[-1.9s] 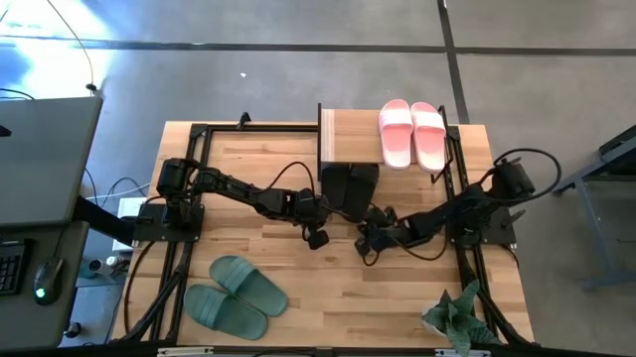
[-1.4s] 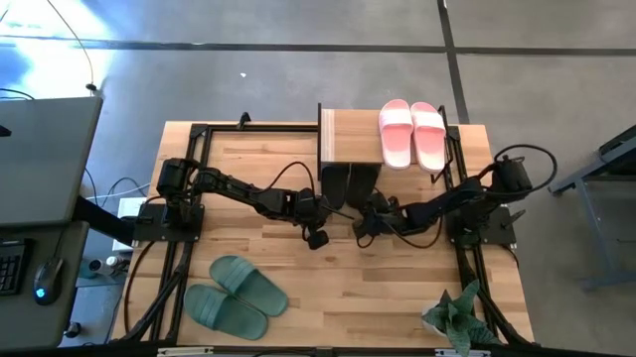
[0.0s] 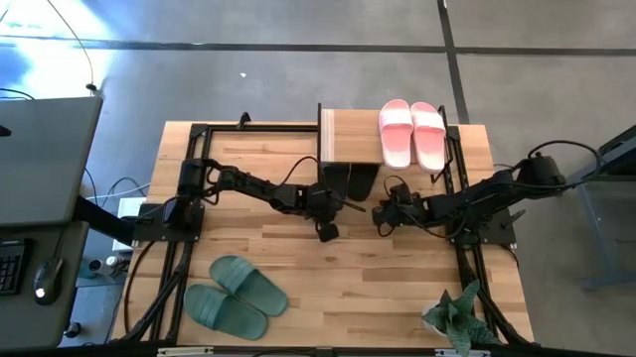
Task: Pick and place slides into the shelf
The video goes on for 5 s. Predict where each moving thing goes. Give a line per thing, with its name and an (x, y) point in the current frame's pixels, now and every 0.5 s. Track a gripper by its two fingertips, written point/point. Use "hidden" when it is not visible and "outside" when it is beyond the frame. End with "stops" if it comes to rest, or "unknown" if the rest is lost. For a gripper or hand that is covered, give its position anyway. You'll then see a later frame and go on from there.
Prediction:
robot's left gripper: (335, 215)/(335, 215) (332, 200)/(332, 200) (337, 211)/(337, 211) (346, 214)/(346, 214) (350, 212)/(350, 212) (342, 196)/(342, 196) (323, 216)/(323, 216) (291, 247)/(291, 247) (248, 259)/(248, 259) (232, 271)/(232, 271) (241, 274)/(249, 285)
robot's right gripper: (378, 203)/(378, 203) (374, 193)/(374, 193) (367, 191)/(367, 191) (364, 191)/(364, 191) (362, 194)/(362, 194) (364, 193)/(364, 193) (380, 185)/(380, 185) (406, 179)/(406, 179) (408, 181)/(408, 181) (408, 183)/(408, 183) (406, 191)/(406, 191)

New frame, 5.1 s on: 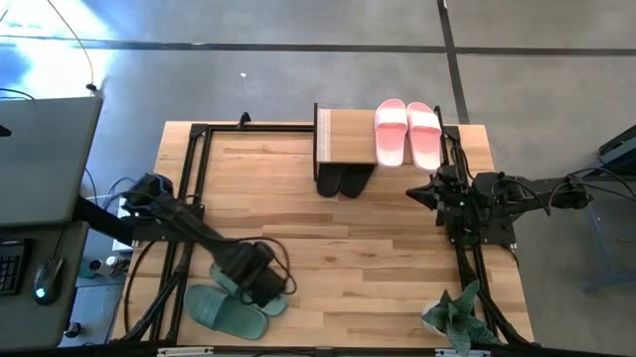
green slide: (248, 285) (248, 285) (249, 285) (260, 278) (306, 248) (352, 217) (374, 223) (387, 228) stops
robot's left gripper: (242, 274)/(252, 286) (236, 268)/(247, 280) (238, 266)/(244, 272) (249, 266)/(249, 267) (310, 244)/(311, 244) (357, 193)/(357, 193) (380, 199)/(380, 199) (398, 209)/(398, 209) (396, 210)/(396, 210) (392, 214)/(392, 214) (393, 211)/(390, 217)
robot's right gripper: (406, 193)/(406, 193) (406, 195)/(406, 195) (406, 195)/(406, 195) (406, 195)/(406, 195) (406, 194)/(406, 194) (411, 182)/(411, 182) (424, 171)/(424, 171) (425, 173)/(425, 173) (426, 180)/(426, 180) stops

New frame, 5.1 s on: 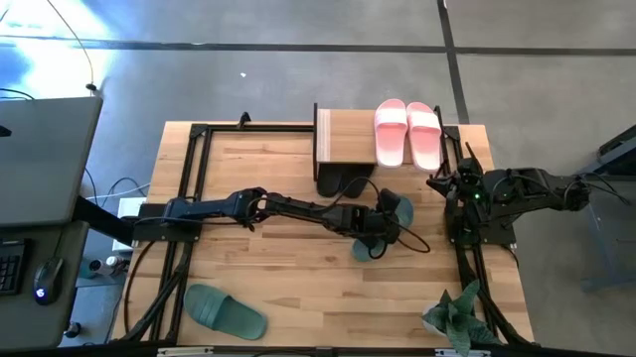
robot's left gripper: (394, 210)/(390, 217) (389, 209)/(383, 223) (374, 202)/(371, 217) (358, 209)/(356, 219) (361, 222)/(360, 226) (323, 214)/(323, 214) (295, 212)/(295, 215) (284, 190)/(283, 195) stops
robot's right gripper: (426, 183)/(426, 183) (425, 184)/(425, 184) (424, 185)/(424, 185) (424, 178)/(426, 172) (424, 185)/(425, 180) (410, 202)/(413, 197) (393, 216)/(398, 212) (386, 232)/(391, 228) (390, 231)/(394, 226) (397, 230)/(405, 224) (406, 221)/(408, 219)

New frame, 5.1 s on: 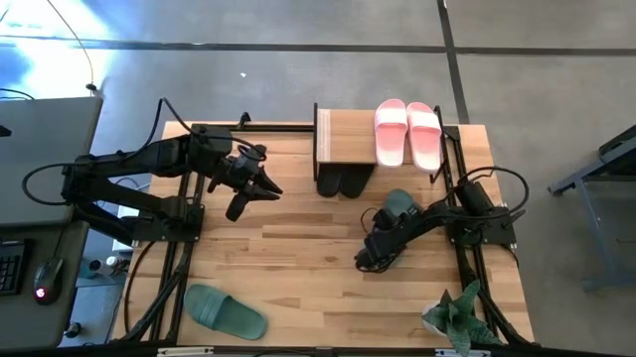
green slide: (391, 227) (403, 219) (416, 210) (416, 202) stops
robot's right gripper: (408, 218)/(409, 217) (422, 206)/(422, 206) (430, 201)/(430, 201) (426, 189)/(426, 189) (426, 185)/(426, 184) (424, 186)/(427, 183) (424, 188)/(429, 184) (423, 190)/(428, 185) (424, 205)/(430, 201) (428, 233)/(428, 233) (408, 244)/(408, 244)

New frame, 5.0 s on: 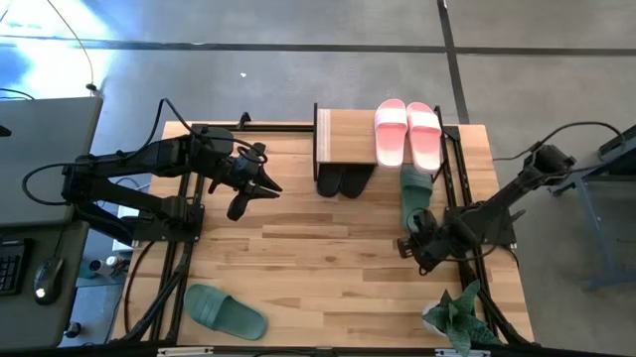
green slide: (415, 198) (415, 195) (415, 191) (415, 188) (415, 186) (415, 186) (416, 176) (416, 171) stops
robot's left gripper: (282, 191)/(280, 196) (282, 191)/(280, 196) (282, 191)/(281, 195) (282, 191)/(281, 195) (282, 190)/(281, 195) (282, 190)/(281, 195) (282, 190)/(281, 195) (282, 190)/(281, 195) (281, 195)/(279, 199) (268, 201)/(268, 205) (257, 238)/(258, 239)
robot's right gripper: (408, 244)/(408, 244) (417, 234)/(417, 234) (417, 217)/(417, 217) (412, 209)/(412, 209) (412, 221)/(412, 221) (411, 219)/(411, 219) (413, 206)/(413, 206) (409, 204)/(409, 204) (400, 215)/(400, 215) (397, 203)/(397, 203) (410, 200)/(410, 200)

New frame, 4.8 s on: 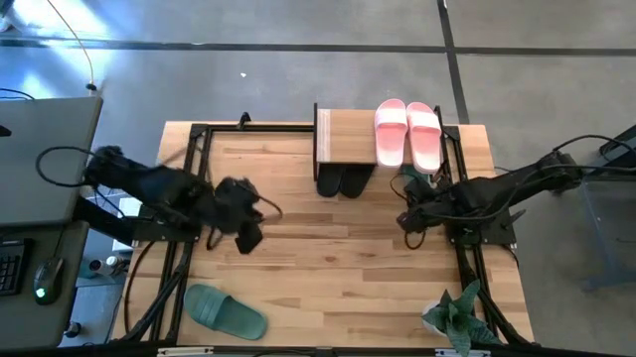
green slide: (225, 311) (225, 311) (225, 311) (224, 312) (222, 313) (219, 313) (218, 310) (237, 306) (322, 248) (364, 208) (375, 221)
robot's left gripper: (263, 216)/(264, 219) (246, 272)/(247, 272) (213, 304)/(216, 306) (203, 305)/(215, 313) (200, 309)/(214, 316) (204, 303)/(214, 308) (206, 301)/(207, 302) (231, 287)/(231, 287) (314, 226)/(314, 226) (363, 185)/(363, 185) (377, 201)/(377, 201)
robot's right gripper: (405, 199)/(405, 199) (417, 196)/(417, 196) (419, 195)/(419, 195) (419, 194)/(419, 194) (419, 193)/(419, 193) (418, 194)/(418, 194) (418, 194)/(418, 194) (418, 193)/(418, 193) (419, 194)/(419, 194) (428, 187)/(428, 187) (431, 185)/(431, 185)

